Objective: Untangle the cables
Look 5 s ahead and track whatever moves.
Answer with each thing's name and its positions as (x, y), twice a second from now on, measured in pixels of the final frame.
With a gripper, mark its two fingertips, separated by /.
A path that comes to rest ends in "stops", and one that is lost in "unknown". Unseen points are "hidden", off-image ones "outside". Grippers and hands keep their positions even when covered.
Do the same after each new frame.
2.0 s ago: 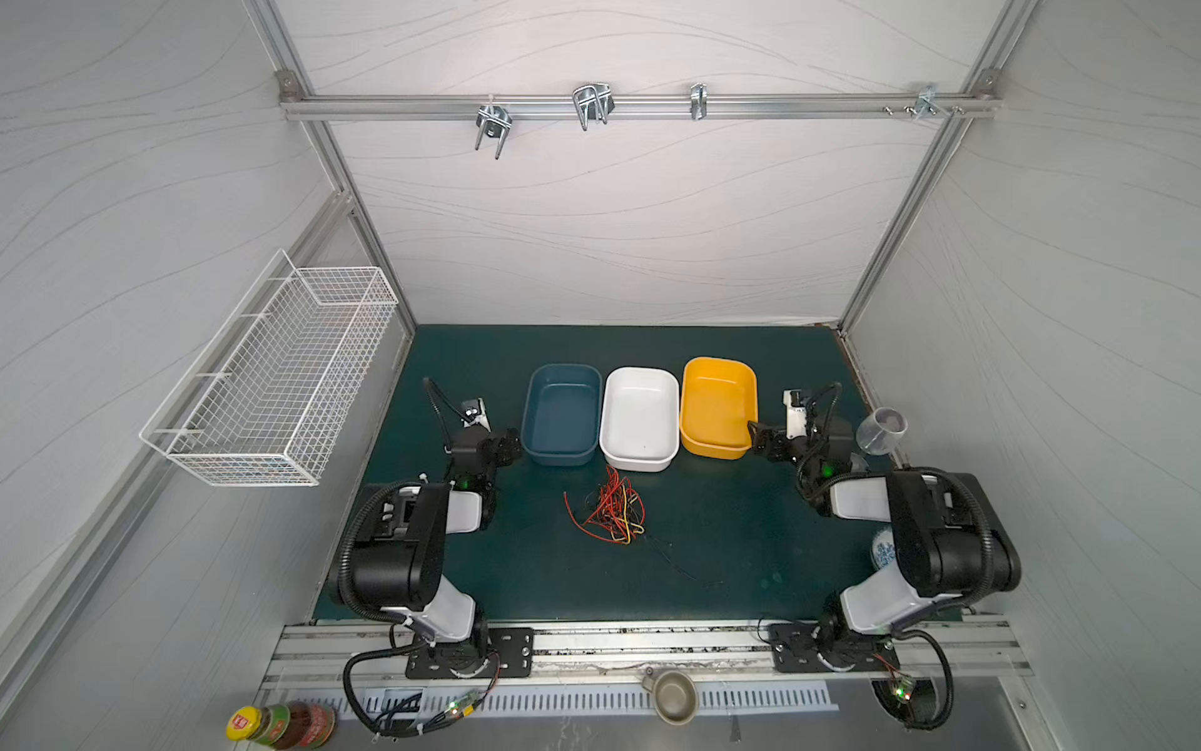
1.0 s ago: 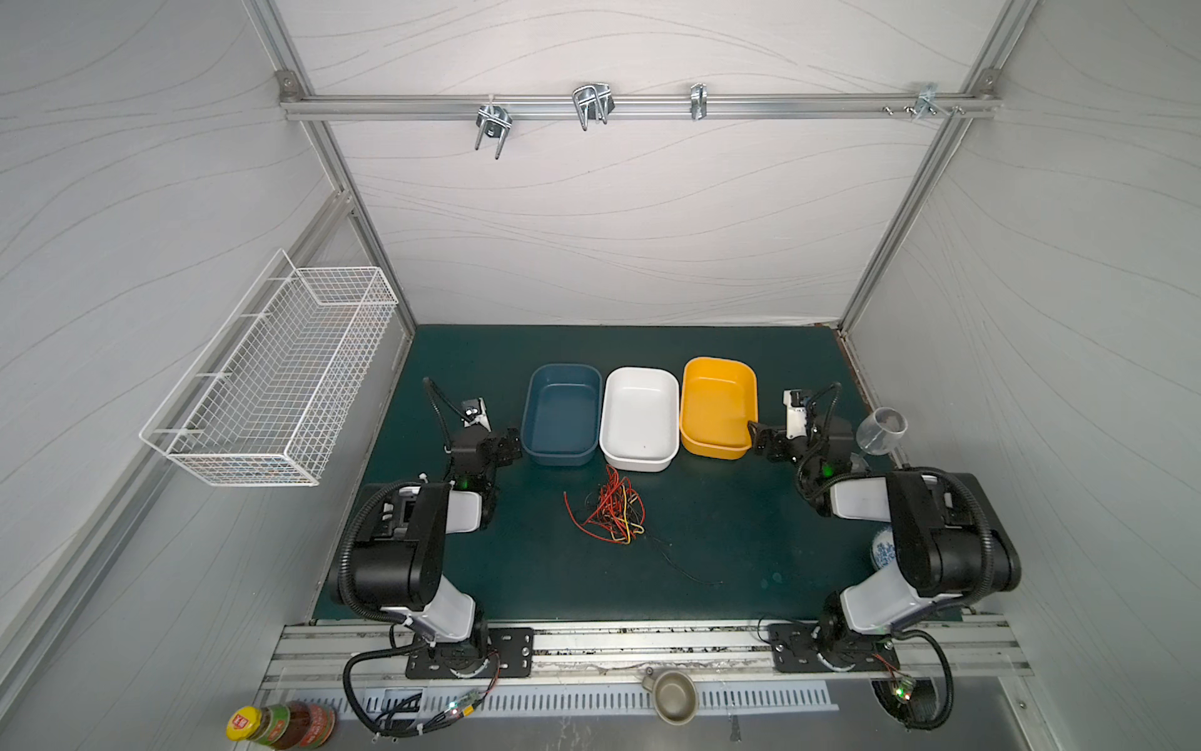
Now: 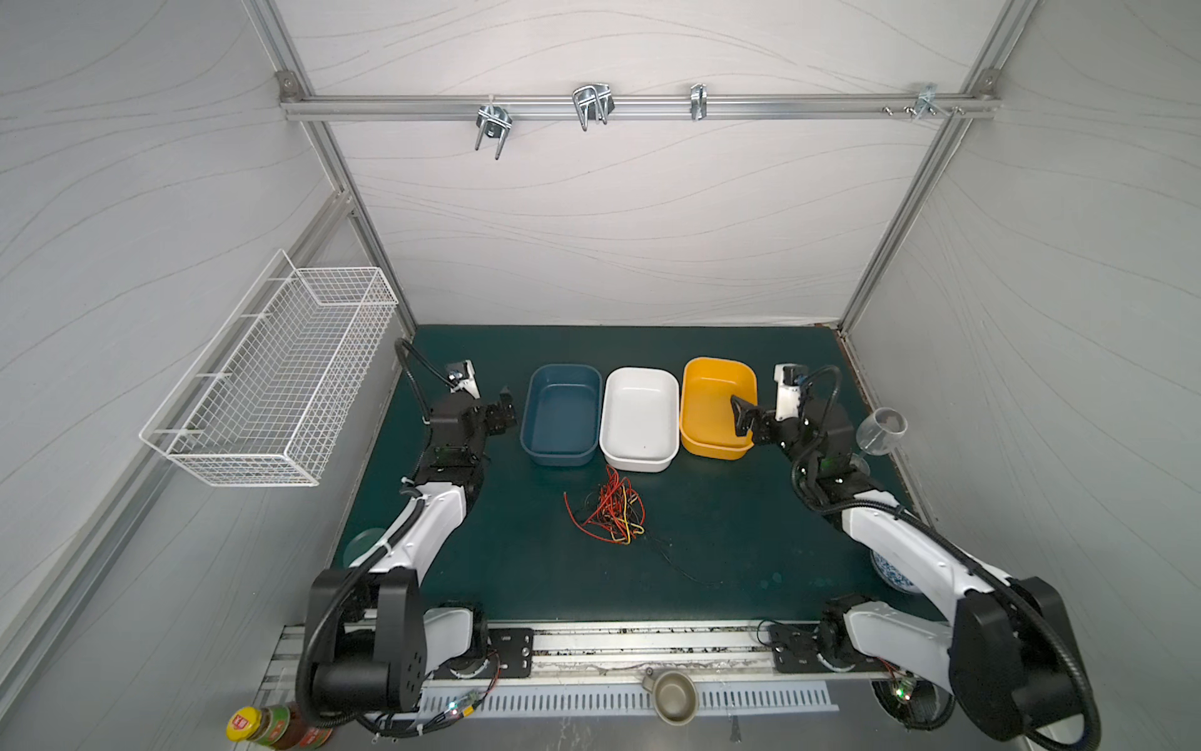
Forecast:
red cable: (604, 509) (604, 509) (604, 509) (604, 509) (604, 509) (605, 510) (606, 514) (628, 506) (634, 508) stops
red cable: (616, 507) (616, 507) (616, 507) (616, 507) (614, 509) (613, 511) (612, 518) (632, 511) (638, 515) (638, 520) (639, 525)
yellow cable: (623, 513) (623, 513) (623, 513) (623, 513) hidden hidden (623, 526) (641, 521) (646, 528) stops
left gripper: (507, 392)/(514, 415) (490, 389)/(506, 416) (521, 440)/(531, 466) (529, 457)/(538, 486) (531, 458)/(540, 490) (537, 460)/(543, 491) (546, 464)/(550, 492) (579, 474)/(581, 501) (616, 498)/(616, 524) (629, 511)/(629, 531) (616, 516)/(616, 531)
right gripper: (732, 396)/(738, 434) (722, 409)/(734, 443) (651, 509)/(671, 537) (624, 520)/(640, 547) (610, 515)/(623, 543) (613, 517)/(622, 539) (625, 520)/(631, 531) (644, 496)/(647, 505) (645, 495)/(647, 503) (646, 501)/(647, 509) (660, 500)/(664, 513)

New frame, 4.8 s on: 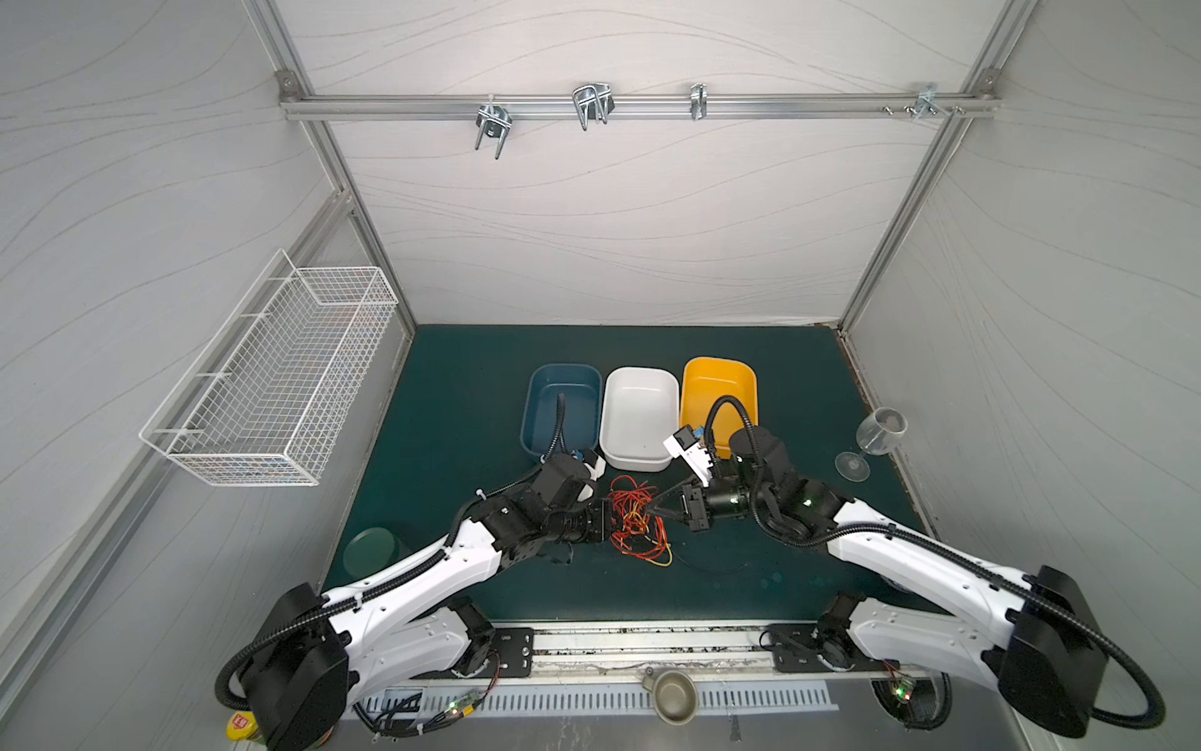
red cable: (634, 513) (634, 519) (634, 522) (635, 522) (636, 523) (636, 524) (636, 524) (640, 522) (646, 516) (657, 507) (659, 490)
red cable: (638, 522) (639, 530) (640, 533) (641, 533) (642, 534) (642, 536) (642, 537) (644, 534) (652, 527) (664, 518) (668, 502)
yellow cable: (647, 533) (646, 539) (647, 541) (647, 541) (646, 540) (647, 539) (647, 539) (651, 538) (656, 535) (668, 528) (666, 512)
right gripper: (651, 499)/(655, 513) (674, 502)/(678, 514) (674, 516)/(679, 528) (669, 522)/(675, 535) (664, 508)/(670, 523) (657, 499)/(663, 515) (655, 504)/(658, 514) (661, 504)/(662, 511) (672, 495)/(674, 502) (683, 484)/(685, 492) (685, 462)/(687, 470)

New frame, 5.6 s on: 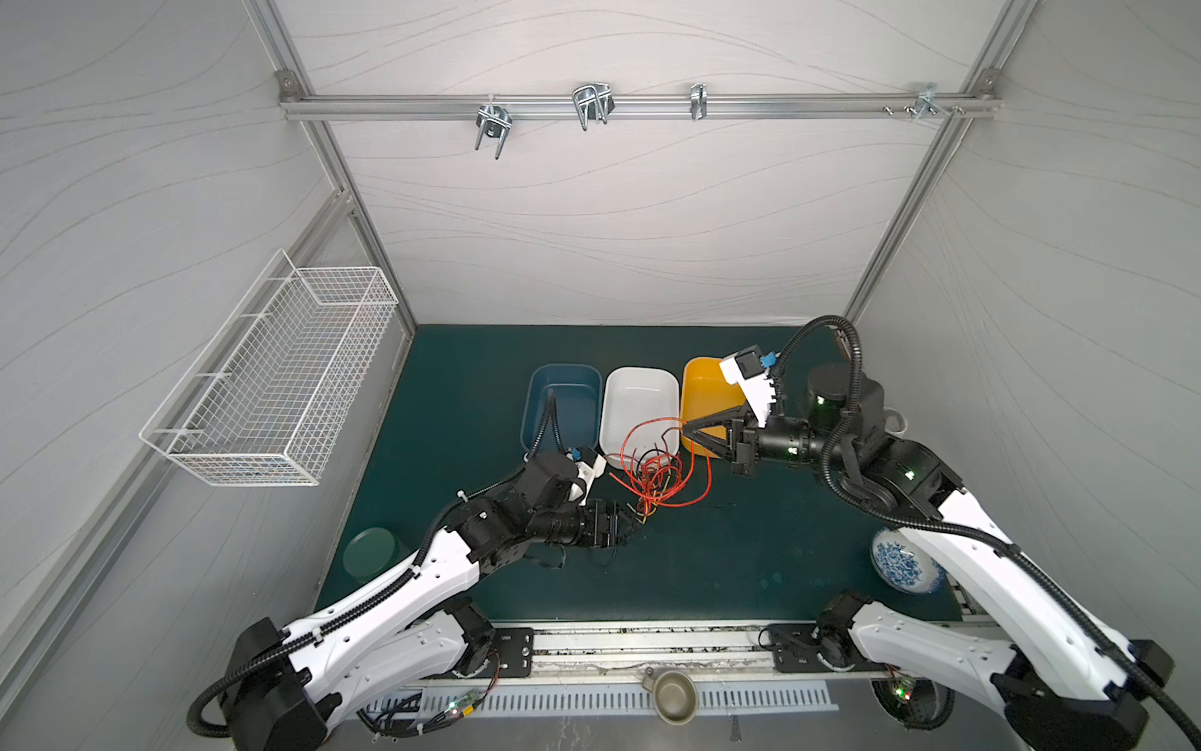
red cable: (653, 464) (651, 485) (650, 506) (649, 509) (649, 501) (655, 460) (648, 419) (641, 402) (647, 384) (660, 363) (700, 338)
red cable: (668, 477) (666, 498) (663, 519) (661, 531) (657, 536) (684, 555) stops
yellow cable: (649, 488) (649, 508) (648, 527) (649, 533) (651, 530) (659, 535) stops
black cable: (646, 492) (643, 512) (641, 533) (639, 543) (638, 547) stops
left gripper: (629, 513)/(629, 539) (630, 506)/(629, 529) (632, 500)/(630, 519) (632, 489)/(631, 503) (632, 476)/(631, 484) (640, 437)/(638, 443) (634, 403)/(632, 408) (625, 377)/(625, 384) (631, 359)/(630, 367) (646, 342)/(644, 349) (689, 314)/(687, 321)
right gripper: (681, 426)/(683, 434) (677, 452)/(679, 460) (673, 478)/(675, 485) (671, 490)/(673, 498) (670, 493)/(672, 501) (670, 501)/(672, 509) (671, 505)/(673, 512) (681, 505)/(687, 523) (727, 493)/(738, 526) (777, 481)/(791, 527) (788, 484)/(801, 533)

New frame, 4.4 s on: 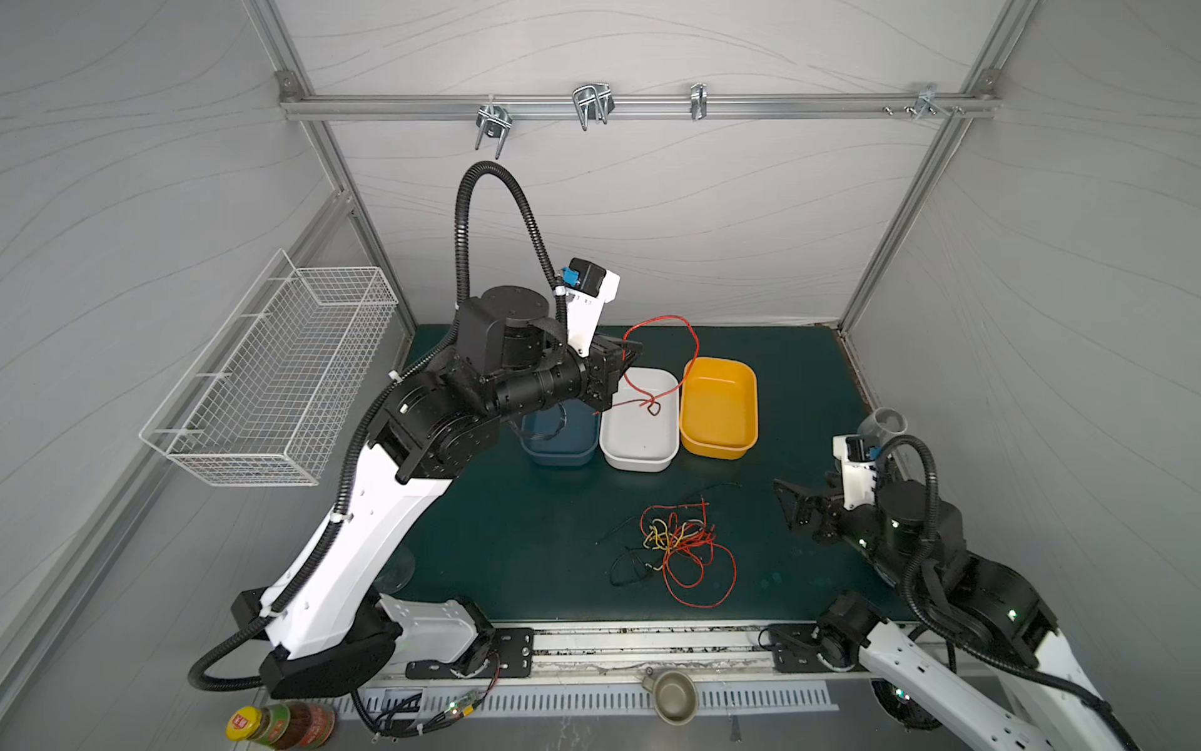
red cable: (655, 366) (695, 341) (706, 352) (713, 369) (714, 391) (713, 405) (715, 413) stops
left gripper: (640, 345)/(638, 353) (683, 317)/(681, 325) (700, 329)/(698, 337) (713, 347)/(711, 355) (716, 369)/(714, 378) (716, 383)/(713, 395) (719, 390)/(715, 406) (720, 386)/(716, 409) (703, 386)/(698, 413) (676, 389)/(670, 420) (643, 407)/(636, 445)
right gripper: (775, 481)/(790, 526) (787, 484)/(800, 532) (791, 485)/(804, 534) (795, 486)/(808, 536) (798, 486)/(811, 537) (798, 485)/(811, 537) (798, 484)/(811, 537) (798, 484)/(811, 535) (787, 486)/(801, 534) (771, 488)/(786, 532) (752, 490)/(769, 532)

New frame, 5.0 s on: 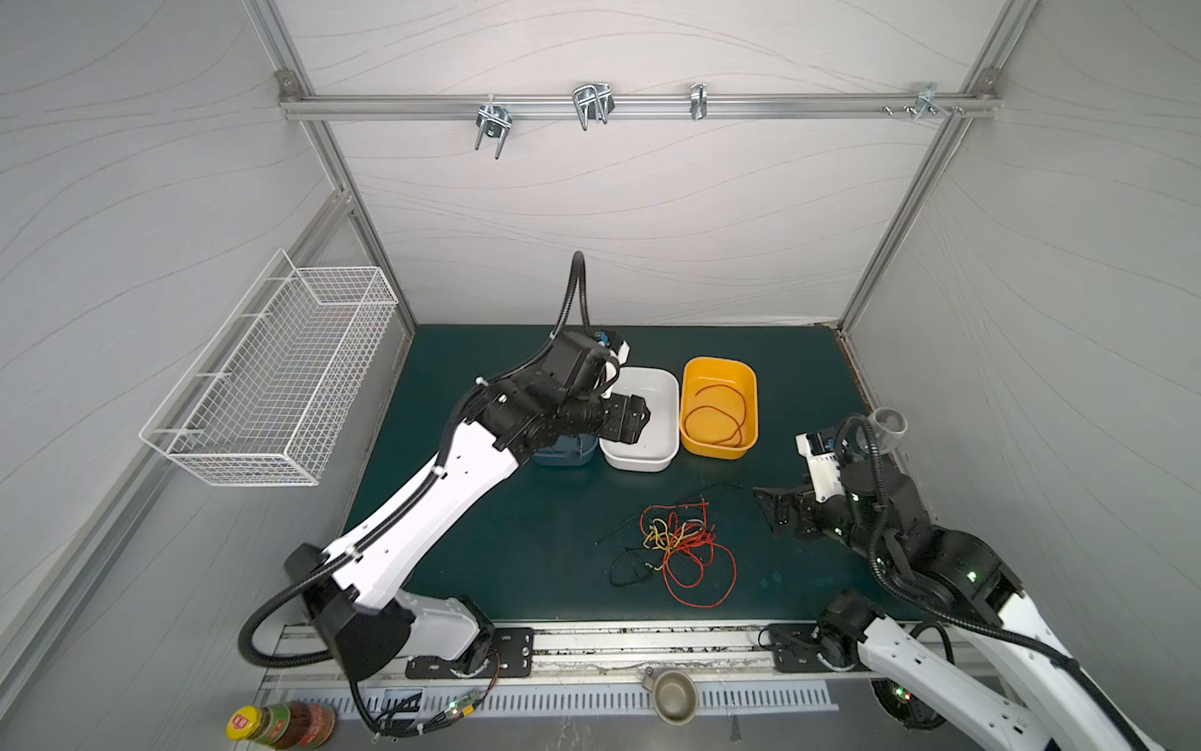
red cable: (691, 554) (691, 554) (691, 554) (690, 556) (689, 558) (681, 536) (676, 517) stops
yellow cable: (662, 539) (662, 539) (662, 539) (662, 539) (661, 539) (658, 527) (658, 517) stops
black cable: (634, 556) (634, 556) (634, 556) (635, 555) (636, 554) (637, 539) (639, 523) (646, 502) stops
left gripper: (647, 402)/(640, 439) (585, 479)/(578, 518) (580, 481)/(572, 520) (580, 480)/(572, 519) (580, 479)/(572, 518) (580, 478)/(572, 517) (580, 477)/(572, 516) (584, 476)/(577, 515) (603, 481)/(598, 519) (620, 485)/(616, 521) (623, 490)/(618, 516)
right gripper: (754, 488)/(771, 531) (721, 511)/(738, 546) (698, 516)/(715, 546) (690, 514)/(703, 537) (681, 513)/(691, 528) (675, 484)/(682, 495) (670, 455)/(675, 462) (668, 425)/(671, 433) (667, 421)/(670, 428) (665, 419)/(667, 426) (659, 429)/(661, 437)

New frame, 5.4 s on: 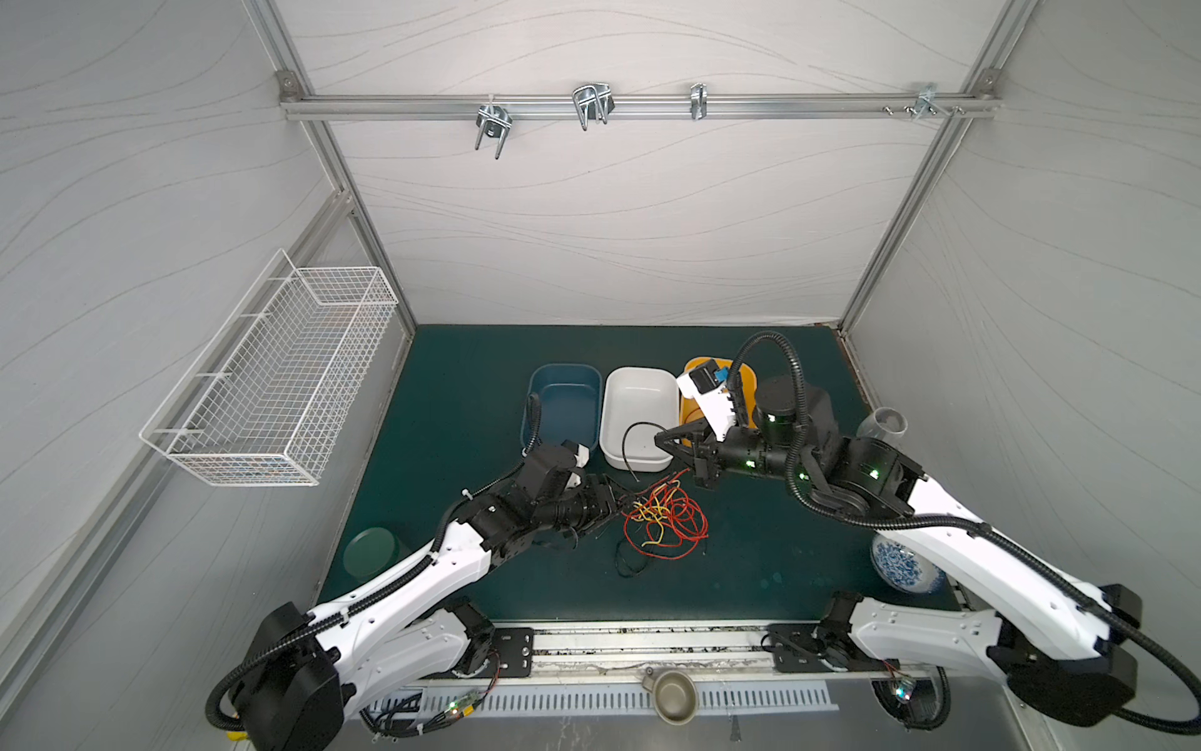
red cable: (668, 516) (667, 522) (661, 529) (642, 529) (616, 518) stops
yellow cable: (649, 518) (648, 521) (643, 523) (633, 517) (617, 499) (612, 490) (618, 496) (621, 500) stops
black cable: (640, 501) (637, 504) (634, 507) (630, 508) (629, 501) (621, 494) (617, 499) (611, 497) (606, 478) (598, 448) (591, 419)
left gripper: (625, 494)/(619, 513) (622, 498)/(618, 509) (614, 500)/(611, 510) (604, 495)/(603, 505) (599, 481)/(599, 490) (619, 466)/(619, 473) (625, 463)/(625, 471) (626, 461)/(626, 468) (615, 450)/(615, 457) (599, 432)/(599, 440) (584, 415)/(584, 422)
right gripper: (655, 437)/(657, 445) (650, 443)/(652, 450) (651, 450)/(653, 456) (657, 462)/(662, 473) (668, 481)/(681, 499) (662, 496)/(683, 524) (640, 500)/(661, 530) (629, 505)/(644, 526) (633, 509)/(644, 525) (641, 512)/(651, 529) (649, 514)/(659, 533)

